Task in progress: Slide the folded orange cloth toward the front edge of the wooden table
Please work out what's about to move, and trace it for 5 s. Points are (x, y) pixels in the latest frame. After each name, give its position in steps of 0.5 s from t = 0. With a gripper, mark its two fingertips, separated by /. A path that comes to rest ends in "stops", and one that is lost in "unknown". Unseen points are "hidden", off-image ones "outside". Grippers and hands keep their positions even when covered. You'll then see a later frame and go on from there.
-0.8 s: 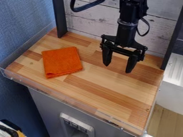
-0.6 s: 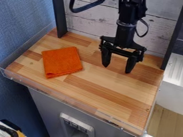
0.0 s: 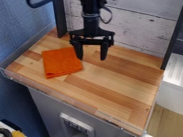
folded orange cloth: (62, 62) (62, 62) (62, 62) (62, 62) (62, 62) (62, 62) (61, 63) (65, 69) (68, 74) (69, 78) (69, 81)
black robot gripper: (81, 60)/(103, 60) (65, 57)/(86, 54) (57, 53)/(78, 49) (60, 51)/(75, 49) (70, 53)/(76, 53) (74, 56)/(77, 56) (73, 61)/(76, 61) (77, 71)/(80, 71) (80, 80)/(83, 81) (81, 86)/(84, 87) (81, 89)/(84, 90)

